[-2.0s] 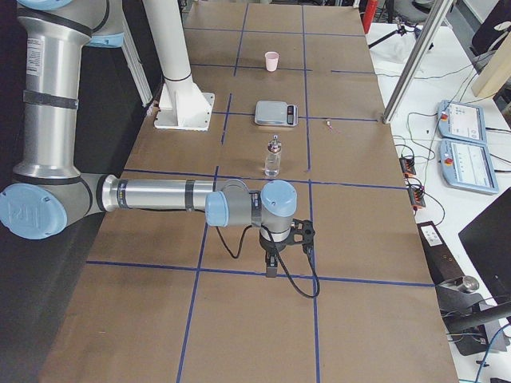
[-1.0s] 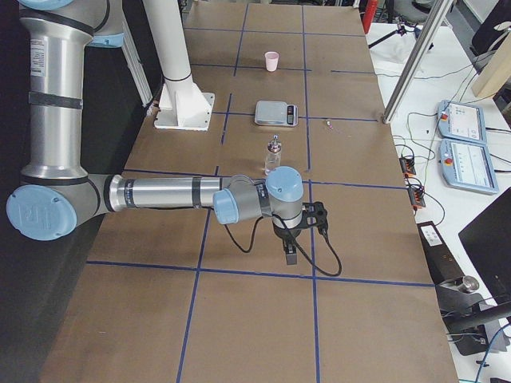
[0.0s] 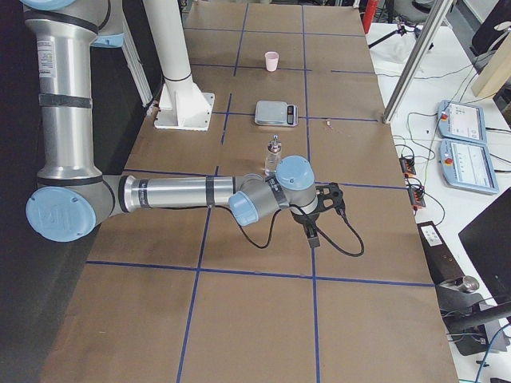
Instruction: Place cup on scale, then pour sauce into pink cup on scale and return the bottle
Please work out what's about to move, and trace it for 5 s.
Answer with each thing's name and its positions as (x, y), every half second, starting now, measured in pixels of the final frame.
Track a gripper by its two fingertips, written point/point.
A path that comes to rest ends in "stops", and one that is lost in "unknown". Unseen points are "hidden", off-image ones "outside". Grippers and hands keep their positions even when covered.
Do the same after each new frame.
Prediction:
pink cup: (271, 61) (271, 61) (271, 61) (271, 61) (272, 62) (276, 64) (280, 66) (282, 71) (282, 84) (281, 98) (278, 101)
robot's left gripper: outside (302, 15)/(295, 19) (289, 34)/(286, 39) (278, 47)/(275, 52) (275, 50)/(273, 55) (274, 54)/(274, 54) (276, 53)/(276, 53) (287, 64)/(287, 64) (287, 81)/(287, 82) (281, 89)/(281, 89) (278, 92)/(278, 92)
robot's right gripper: (307, 217)/(314, 242) (307, 205)/(312, 230) (306, 205)/(311, 229) (306, 205)/(311, 230) (306, 206)/(310, 230) stops

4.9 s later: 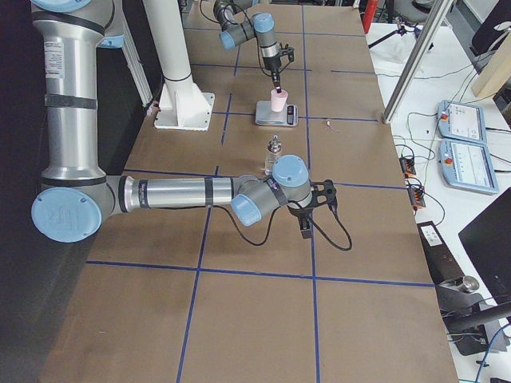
robot's left gripper: (279, 91)/(279, 92) (277, 93)/(277, 93) (276, 92)/(276, 94) (276, 84)/(275, 92) (292, 59)/(288, 68) (306, 26)/(302, 36) outside/(304, 1) outside stops
robot's right gripper: (304, 209)/(308, 233) (304, 209)/(308, 234) (303, 209)/(308, 234) (304, 209)/(308, 233) (305, 205)/(309, 229) (306, 191)/(309, 216) (304, 182)/(307, 207) (295, 158)/(297, 182) (278, 131)/(277, 153) (259, 133)/(257, 152) (257, 151)/(256, 168)

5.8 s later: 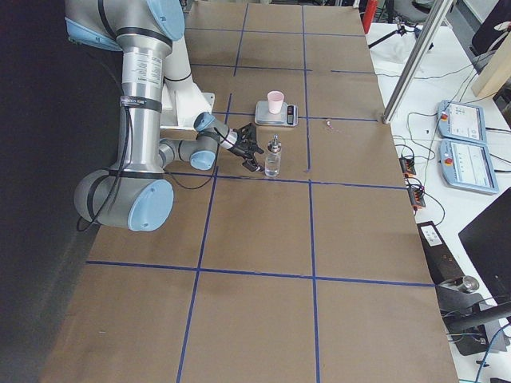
clear glass sauce bottle: (273, 158) (273, 158) (273, 158) (274, 157) (277, 154) (283, 147) (290, 140) (297, 132) (297, 118) (295, 115) (293, 113)
robot's right gripper: (263, 154)/(264, 170) (272, 153)/(273, 168) (275, 151)/(277, 166) (278, 155)/(279, 167) (281, 152)/(282, 162) (284, 144)/(288, 151) (295, 137)/(300, 144) (299, 133)/(305, 138) (299, 121)/(306, 120) (294, 118)/(300, 114) (294, 119)/(299, 111)

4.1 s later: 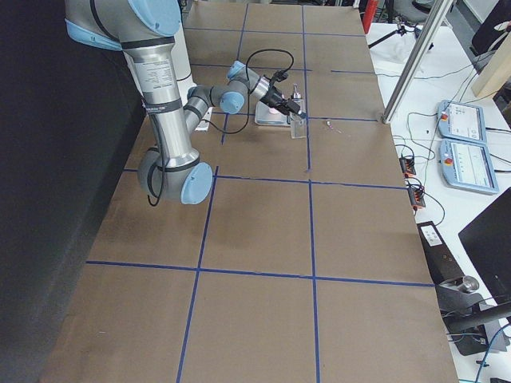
clear glass sauce bottle: (297, 116) (295, 114) (293, 113) (291, 109) (291, 104) (291, 104) (291, 104) (291, 104) (291, 104) (291, 105) (290, 108)
robot's right gripper: (298, 119)/(305, 118) (293, 119)/(299, 114) (294, 119)/(299, 110) (294, 111)/(298, 100) (294, 110)/(297, 97) (295, 110)/(297, 96) (295, 109)/(297, 96) (295, 109)/(297, 96) (295, 109)/(298, 96) (294, 109)/(298, 97) (293, 109)/(297, 100)

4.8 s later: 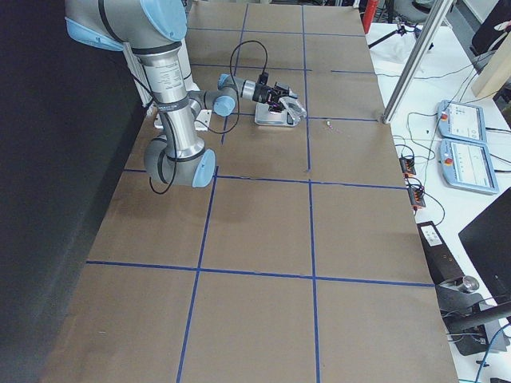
clear glass sauce bottle: (291, 107) (289, 109) (286, 107) (283, 116) (280, 132) (277, 144) (274, 150) (273, 154) stops
robot's right gripper: (294, 109)/(298, 99) (292, 111)/(296, 106) (289, 106)/(292, 110) (289, 105)/(291, 113) (287, 121)/(286, 131) (282, 149)/(281, 161) (279, 151)/(278, 162) (277, 152)/(277, 163) stops

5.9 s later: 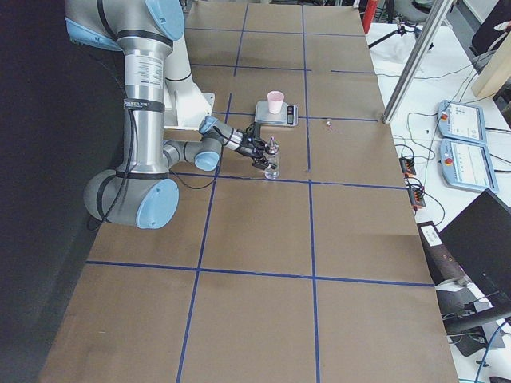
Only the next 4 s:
robot's right gripper: (276, 157)/(276, 168) (276, 156)/(276, 168) (275, 153)/(274, 169) (270, 153)/(270, 168) (262, 155)/(262, 170) (257, 162)/(258, 177) (253, 173)/(255, 189) (267, 190)/(271, 207) (287, 223)/(293, 245)

